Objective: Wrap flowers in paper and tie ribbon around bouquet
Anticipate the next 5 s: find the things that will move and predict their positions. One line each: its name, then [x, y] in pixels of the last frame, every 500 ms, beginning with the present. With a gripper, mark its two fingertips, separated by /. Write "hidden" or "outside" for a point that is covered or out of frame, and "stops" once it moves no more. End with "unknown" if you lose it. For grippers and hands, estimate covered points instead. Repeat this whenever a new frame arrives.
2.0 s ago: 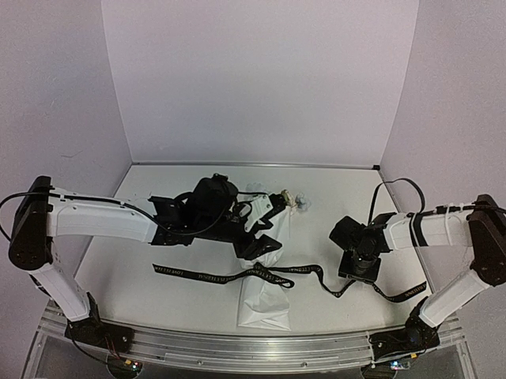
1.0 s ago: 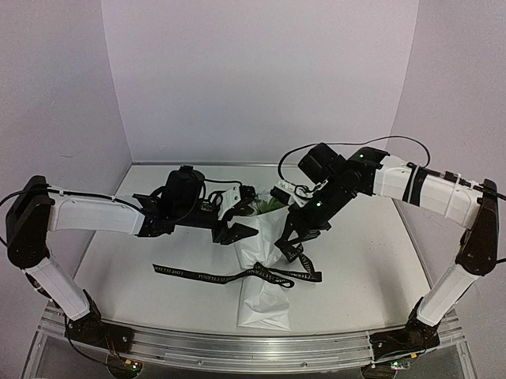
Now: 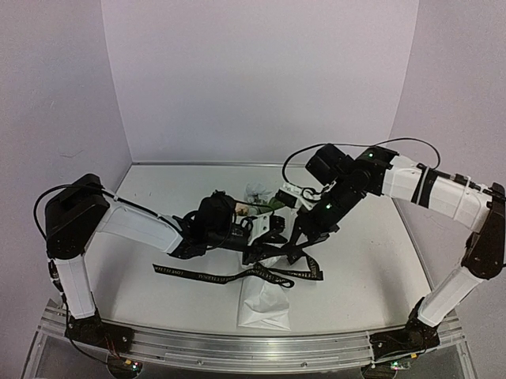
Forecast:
black printed ribbon: [258, 271] [259, 268] [253, 263] [249, 262] [245, 262] [242, 262] [241, 262] [241, 263] [242, 264] [246, 265] [249, 267]
left gripper: [288, 252]/[288, 240] [282, 227]/[281, 225] [262, 224]/[261, 221] [249, 227]/[250, 225] [244, 227]/[245, 225] [239, 227]/[240, 224] [236, 227]/[236, 224] [241, 227]/[241, 224] [251, 227]/[251, 224] [270, 224]/[270, 220] [288, 239]/[288, 236]
right gripper: [290, 249]/[294, 249] [300, 246]/[303, 247] [294, 238]/[298, 240] [296, 266]/[299, 271] [291, 267]/[294, 273] [285, 267]/[289, 273] [281, 258]/[285, 262] [281, 252]/[284, 255] stops

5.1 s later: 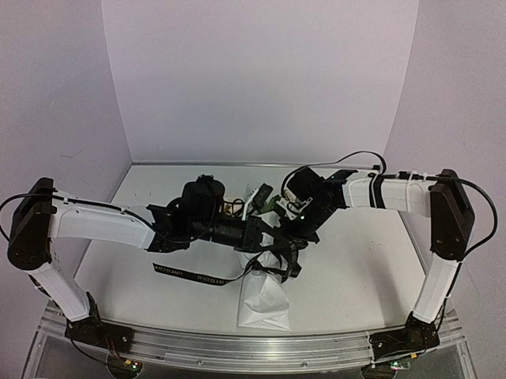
left gripper: [290, 246]/[290, 242] [279, 276]/[280, 272] [255, 272]/[254, 265] [270, 289]/[270, 280] [261, 264]/[263, 256] [256, 249]/[259, 242] [258, 249]/[261, 242] [259, 249]/[262, 241] [262, 247]/[264, 241] [261, 241]/[261, 237] [257, 235]/[255, 232]
right gripper: [279, 249]/[283, 251] [281, 252]/[285, 254] [286, 257]/[290, 259] [283, 242]/[287, 244] [276, 244]/[280, 245] [271, 245]/[275, 246] [270, 245]/[274, 247] [268, 245]/[272, 247] [267, 246]/[271, 248] [269, 250]/[273, 254] [268, 259]/[273, 266]

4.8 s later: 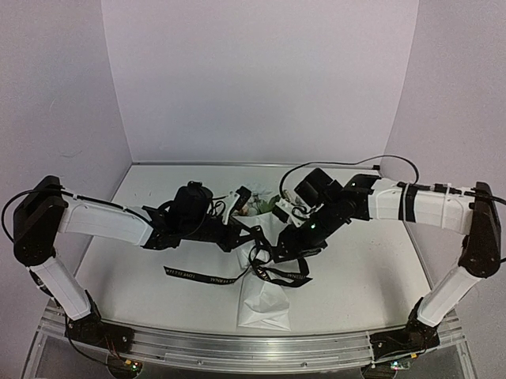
left gripper: [258, 236]/[256, 232] [255, 234]/[254, 231] [250, 233]/[248, 229] [238, 235]/[236, 232] [225, 240]/[224, 237] [220, 243]/[218, 240] [220, 245]/[219, 242] [220, 247]/[219, 244] [225, 243]/[223, 240] [232, 233]/[232, 230] [260, 259]/[265, 253]
right gripper: [271, 254]/[275, 261] [264, 266]/[269, 273] [268, 274]/[274, 281] [290, 290]/[295, 295] [306, 304]/[311, 310] [306, 304]/[311, 310] [300, 298]/[304, 305] [293, 292]/[297, 300] [290, 290]/[294, 298] [289, 291]/[293, 299] [306, 293]/[313, 303]

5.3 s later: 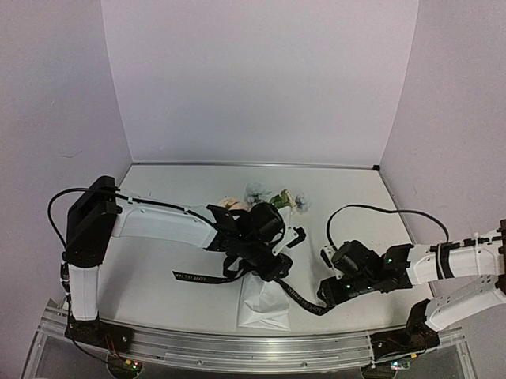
bouquet wrapped in white paper: [263, 253] [263, 253] [265, 254] [266, 256] [263, 257] [265, 257] [262, 258] [258, 258] [254, 259] stops
black printed ribbon: [262, 275] [262, 275] [263, 275] [265, 276] [261, 276] [261, 276] [257, 275] [251, 275] [246, 275] [242, 275] [239, 275]
left gripper: [280, 278]/[288, 270] [280, 279]/[289, 270] [278, 273]/[288, 263] [274, 267]/[282, 258] [268, 269]/[273, 263] [272, 271]/[277, 266] [270, 273]/[275, 267] [265, 274]/[270, 268] [260, 275]/[265, 269] [255, 274]/[260, 265] [250, 266]/[254, 256]
right gripper: [319, 295]/[327, 306] [318, 295]/[327, 306] [304, 296]/[317, 308] [298, 294]/[305, 305] [295, 286]/[302, 295] [282, 268]/[288, 276] [275, 262]/[281, 270] [271, 259]/[276, 267] [267, 257]/[270, 264] [263, 255]/[265, 262] [259, 254]/[261, 262]

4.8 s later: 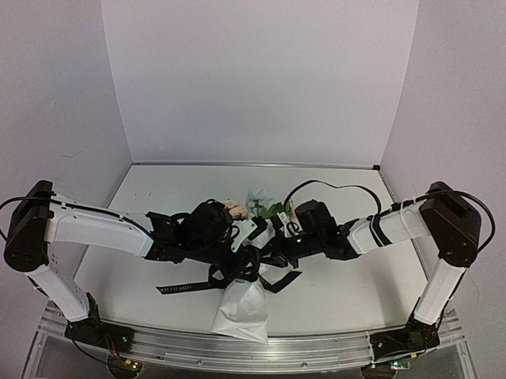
left gripper: [253, 271]/[258, 257] [246, 260]/[247, 254] [246, 264]/[248, 256] [246, 268]/[249, 257] [247, 261]/[249, 256] [247, 261]/[249, 256] [247, 261]/[249, 256] [248, 261]/[250, 256] [250, 261]/[251, 256] [249, 260]/[251, 256] [245, 254]/[246, 251]
right gripper: [259, 253]/[261, 261] [259, 255]/[260, 263] [256, 255]/[258, 263] [255, 255]/[257, 263] [256, 257]/[258, 264] [261, 262]/[264, 266] [265, 261]/[268, 264] [262, 257]/[266, 261] [259, 254]/[263, 258] [269, 259]/[273, 263] [283, 270]/[286, 273]

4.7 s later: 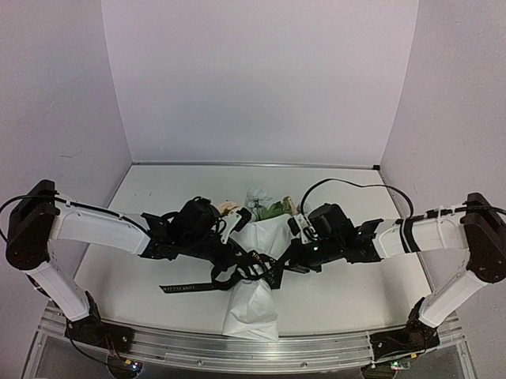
bouquet wrapped in white paper: [256, 258] [258, 258] [265, 257] [271, 257] [270, 258] stops
black printed ribbon: [240, 275] [243, 272] [245, 272] [248, 276] [252, 279] [251, 281] stops
left gripper: [249, 260]/[251, 256] [242, 251]/[242, 248] [236, 251]/[237, 248] [236, 269]/[239, 265] [245, 282]/[252, 275] [256, 282]/[263, 275] [267, 281]/[272, 274] [270, 277]/[275, 272] [263, 276]/[268, 269] [260, 278]/[266, 271] [258, 278]/[265, 271]
right gripper: [276, 264]/[279, 267] [288, 274]/[291, 276] [295, 277]/[298, 280] [295, 280]/[299, 285] [289, 283]/[294, 290] [284, 281]/[288, 289] [286, 277]/[292, 285] [289, 274]/[295, 283] [285, 279]/[285, 293] [280, 279]/[281, 293] [276, 278]/[279, 293]

